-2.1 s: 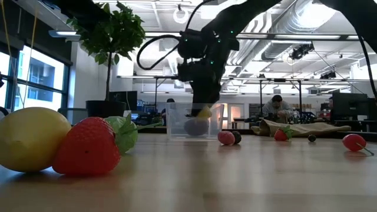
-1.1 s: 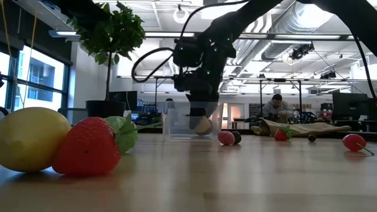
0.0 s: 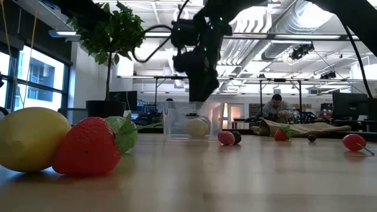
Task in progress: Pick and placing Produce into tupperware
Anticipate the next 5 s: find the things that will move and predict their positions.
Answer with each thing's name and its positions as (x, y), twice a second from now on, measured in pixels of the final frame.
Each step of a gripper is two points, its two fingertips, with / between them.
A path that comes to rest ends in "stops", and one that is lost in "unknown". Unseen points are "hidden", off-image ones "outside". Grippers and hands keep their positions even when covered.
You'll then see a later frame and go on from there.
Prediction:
small red strawberry: (282, 134) (282, 134) (282, 134) (282, 134) (282, 134) (282, 134) (282, 134) (282, 134) (273, 121) (231, 78) (194, 93)
robot's right gripper: (192, 104)/(197, 109) (216, 80)/(224, 86) (267, 105)/(278, 108) (273, 124)/(285, 127) (274, 130)/(287, 132) (274, 136)/(286, 138) (276, 137)/(287, 138) (278, 137)/(284, 138) (272, 128)/(278, 130) (223, 61)/(227, 66) (190, 91)/(193, 94)

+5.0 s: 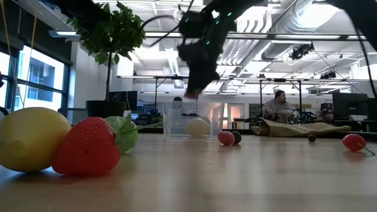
small yellow lemon: (197, 128) (198, 128) (199, 128) (198, 128) (201, 128) (208, 128) stops
small red strawberry: (191, 94) (187, 117) (185, 129) stops
robot's right gripper: (189, 95)/(192, 97) (182, 121)/(185, 122) (182, 125)/(187, 127) (184, 107)/(189, 112) (190, 69)/(196, 75) (209, 65)/(217, 69) (256, 94)/(266, 97) (299, 122)/(314, 126) (307, 131)/(321, 133) (304, 141)/(318, 142) (303, 143)/(314, 143)

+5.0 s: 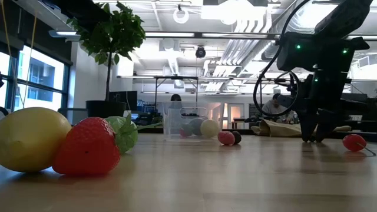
small dark blueberry: (312, 138) (310, 138) (301, 135) (270, 101) (229, 55) (201, 96) (196, 114) hidden hidden hidden hidden
robot's right gripper: (303, 143)/(315, 143) (304, 143)/(311, 143) (298, 140)/(302, 140) (264, 101)/(268, 104) (224, 57)/(227, 59) (197, 105)/(199, 105) (194, 117)/(196, 118) (194, 118)/(199, 118) (196, 79)/(200, 82) (250, 50)/(256, 52) (297, 78)/(306, 83)

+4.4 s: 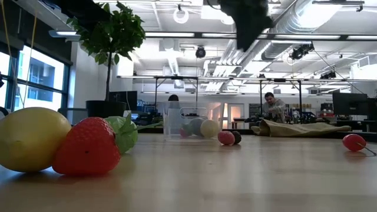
red cherry with stem: (354, 143) (354, 143) (354, 143) (354, 143) (354, 143) (352, 141) (350, 139) (333, 122) (255, 47) (199, 29) (191, 87)
robot's right gripper: (239, 51)/(244, 53) (285, 70)/(293, 73) (326, 106)/(337, 111) (340, 123)/(361, 129) (336, 138)/(366, 145) (336, 152)/(367, 157) (345, 154)/(364, 157) (325, 138)/(336, 140) (215, 34)/(221, 40) (191, 17)/(195, 22) (185, 102)/(190, 103)

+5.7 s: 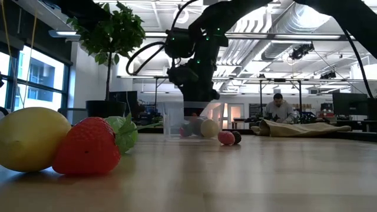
red cherry with stem: (190, 122) (189, 129) (190, 132) (191, 132) stops
robot's right gripper: (187, 121)/(190, 122) (189, 123)/(194, 124) (190, 117)/(196, 120) (230, 68)/(234, 70) (308, 43)/(311, 45) outside outside outside outside outside outside

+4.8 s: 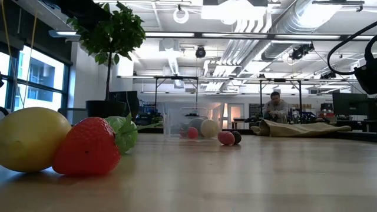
red strawberry with green leaves: hidden hidden hidden hidden (189, 76) (191, 115) (196, 121) (196, 126) (193, 128) stops
robot's right gripper: outside outside (277, 40)/(281, 51) (206, 4)/(212, 11) (180, 90)/(186, 94) (184, 116)/(191, 119) (193, 125)/(198, 127) (192, 125)/(198, 126) (191, 124)/(198, 126) (207, 91)/(213, 93) (283, 58)/(286, 60)

